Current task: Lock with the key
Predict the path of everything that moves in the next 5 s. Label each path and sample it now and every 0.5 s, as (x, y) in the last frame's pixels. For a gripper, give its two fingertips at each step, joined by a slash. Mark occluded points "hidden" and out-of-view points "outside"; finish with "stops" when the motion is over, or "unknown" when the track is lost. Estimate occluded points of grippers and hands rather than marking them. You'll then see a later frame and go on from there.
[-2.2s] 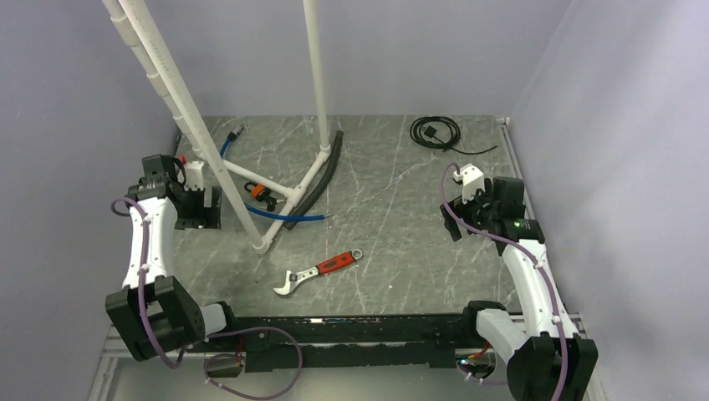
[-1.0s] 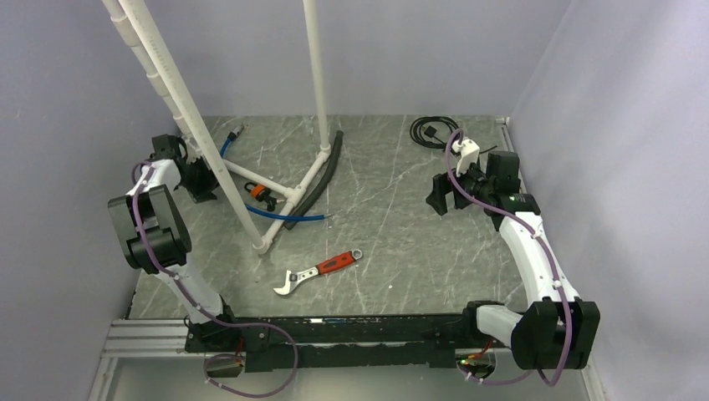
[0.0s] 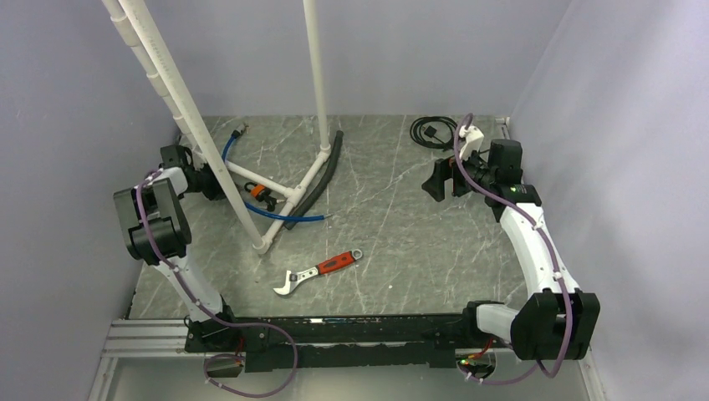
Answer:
blue cable lock: (258, 186) (267, 167) (276, 153) (279, 160) (280, 162) (285, 163) (292, 138) (292, 112) (292, 129) (291, 123) (292, 121)
small metal keys: (249, 122) (288, 123) (325, 122) (335, 149) (336, 155) (341, 165) (347, 167) (345, 161) stops
robot's left gripper: (240, 190)/(241, 189) (250, 148)/(252, 148) (253, 137)/(255, 138) (254, 144)/(255, 145) (255, 144)/(256, 145) (260, 143)/(260, 144) (239, 137)/(251, 142) (233, 139)/(246, 145) (225, 134)/(241, 144) (231, 140)/(245, 151) (226, 144)/(242, 157)
robot's right gripper: (423, 185)/(448, 174) (420, 165)/(443, 151) (391, 147)/(407, 123) (324, 129)/(335, 98) (285, 143)/(291, 114) (295, 134)/(296, 131) (314, 113)/(316, 110) (315, 104)/(318, 102) stops

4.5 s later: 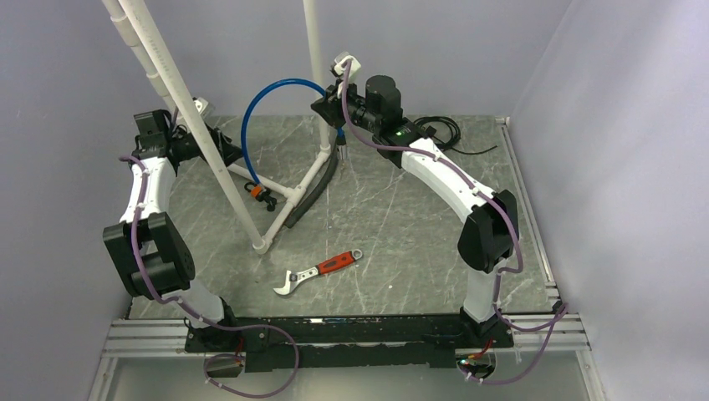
blue cable lock: (291, 123) (292, 121) (292, 118) (292, 116) (292, 107) (288, 109) (287, 111) (287, 112) (288, 115) stops
small metal keys: (342, 164) (344, 163) (344, 162) (343, 161) (340, 160) (320, 170) (304, 174) (290, 176) (288, 178) (284, 179) (282, 181)
robot's left gripper: (231, 140)/(245, 152) (225, 145)/(241, 158) (228, 144)/(242, 158) (240, 146)/(248, 154) (251, 148)/(251, 148) (252, 137)/(252, 137) (257, 123)/(257, 123) (267, 127)/(267, 127) (274, 136)/(274, 137) stops
robot's right gripper: (312, 105)/(315, 103) (314, 102)/(316, 100) (315, 101)/(318, 99) (314, 101)/(317, 99) (317, 95)/(320, 94) (315, 105)/(317, 105) (303, 119)/(304, 120) (299, 120)/(301, 121) (295, 122)/(297, 124) (291, 126)/(293, 128) (290, 131)/(291, 134)

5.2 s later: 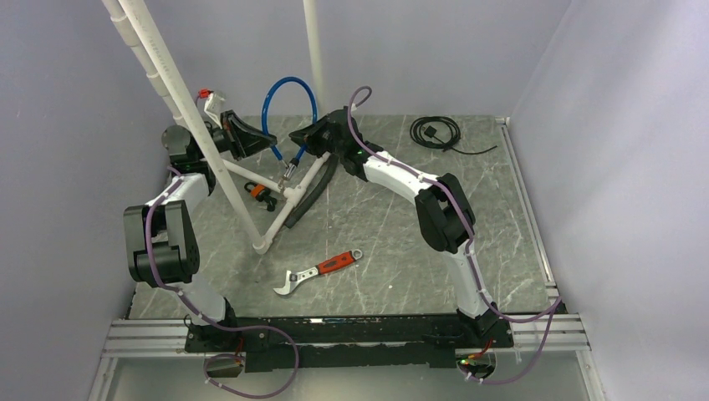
blue cable lock: (289, 123) (290, 122) (290, 121) (290, 124) (291, 138) (290, 140) (286, 131) (282, 123) (284, 121) (298, 123) (315, 126)
small metal keys: (281, 183) (281, 182) (280, 181) (280, 184) (284, 196) (285, 197) (281, 189) (278, 183) (282, 182) (296, 191) (313, 197)
robot's left gripper: (276, 140)/(276, 140) (277, 146)/(277, 146) (275, 145)/(275, 145) (277, 141)/(277, 142) (278, 163)/(278, 165) (278, 170)/(278, 172) (274, 156)/(276, 160) (270, 145)/(274, 152) (250, 133)/(262, 147) (195, 139)/(213, 135) (152, 122)/(185, 118)
robot's right gripper: (291, 135)/(292, 138) (292, 138)/(294, 141) (292, 133)/(293, 136) (292, 134)/(294, 136) (288, 142)/(290, 144) (284, 144)/(286, 146) (286, 138)/(287, 141) (285, 131)/(287, 133) (288, 128)/(289, 130) (295, 131)/(296, 132) (321, 131)/(322, 133)

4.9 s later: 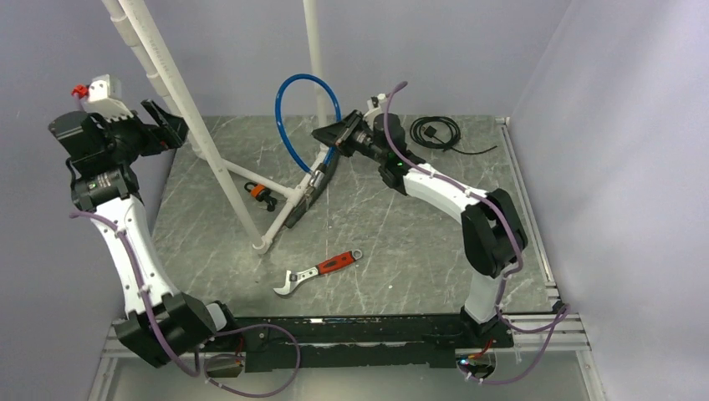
blue cable lock: (308, 125) (338, 128) (353, 128) (368, 127) (371, 126) (374, 125) (376, 122) (378, 117) (381, 115) stops
small metal keys: (307, 197) (331, 196) (342, 198) (352, 199) (355, 198) (356, 195) (358, 191) (360, 185) (363, 183) stops
robot's left gripper: (158, 126)/(189, 121) (132, 128)/(176, 122) (164, 133)/(206, 137) (183, 144)/(218, 159) (156, 130)/(174, 128) (184, 105)/(205, 95) (210, 119)/(241, 118) (163, 114)/(203, 107) (118, 125)/(168, 116) (174, 116)/(214, 126) (197, 120)/(220, 133)
robot's right gripper: (314, 132)/(315, 133) (342, 134)/(343, 136) (359, 137)/(360, 139) (370, 135)/(371, 137) (372, 135)/(373, 137) (375, 133)/(376, 135) (380, 133)/(381, 135) (383, 125)/(384, 127) (384, 123)/(385, 125) (389, 121)/(390, 123) (390, 124)/(391, 126)

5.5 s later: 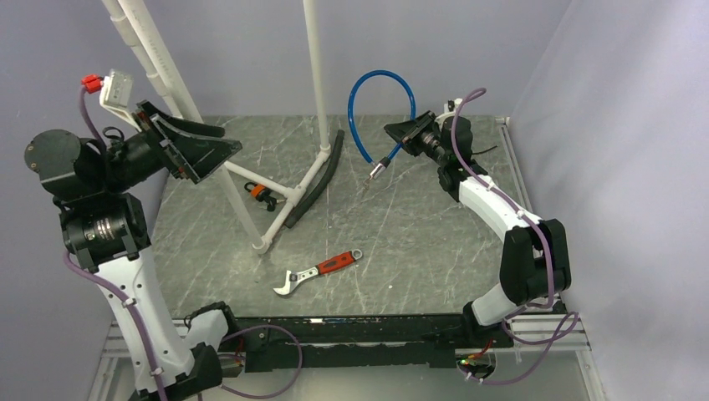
blue cable lock: (382, 120) (387, 119) (400, 114) (440, 107) (454, 105) (453, 113) (452, 117) stops
small metal keys: (367, 185) (370, 183) (381, 177) (408, 172) (421, 173) (421, 178) (420, 181) stops
robot's left gripper: (222, 127)/(238, 139) (287, 162)/(302, 180) (347, 197)/(360, 234) (391, 182)/(409, 213) (397, 171)/(412, 182) (403, 171)/(413, 177) (406, 178)/(415, 182) (412, 181)/(420, 185) (414, 182)/(420, 186) stops
robot's right gripper: (387, 126)/(388, 128) (390, 125)/(391, 128) (406, 121)/(407, 123) (439, 114)/(440, 116) (451, 110)/(451, 111) (448, 117)/(448, 119) (447, 122)/(446, 124) stops

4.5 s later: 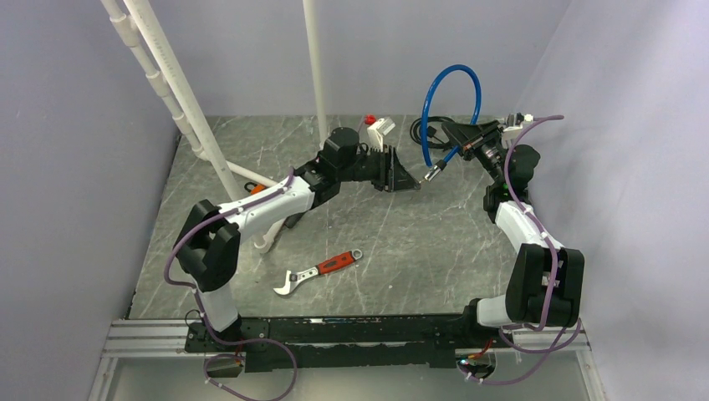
blue cable lock: (451, 117) (450, 119) (448, 118) (449, 116) (452, 117) (452, 122) (449, 127) (448, 133) (443, 134) (442, 129) (448, 124)
small metal keys: (421, 184) (422, 185) (423, 187) (424, 188) (425, 189) (424, 194) (422, 201) (422, 202) (419, 201) (415, 196) (418, 192)
robot's left gripper: (414, 183)/(420, 186) (419, 184)/(423, 185) (422, 186)/(422, 186) (426, 187)/(426, 187) (415, 183)/(419, 186) (409, 150)/(418, 162) (424, 159)/(426, 162) (429, 171)/(429, 171) (426, 174)/(426, 174) (417, 166)/(419, 171) (408, 176)/(414, 184)

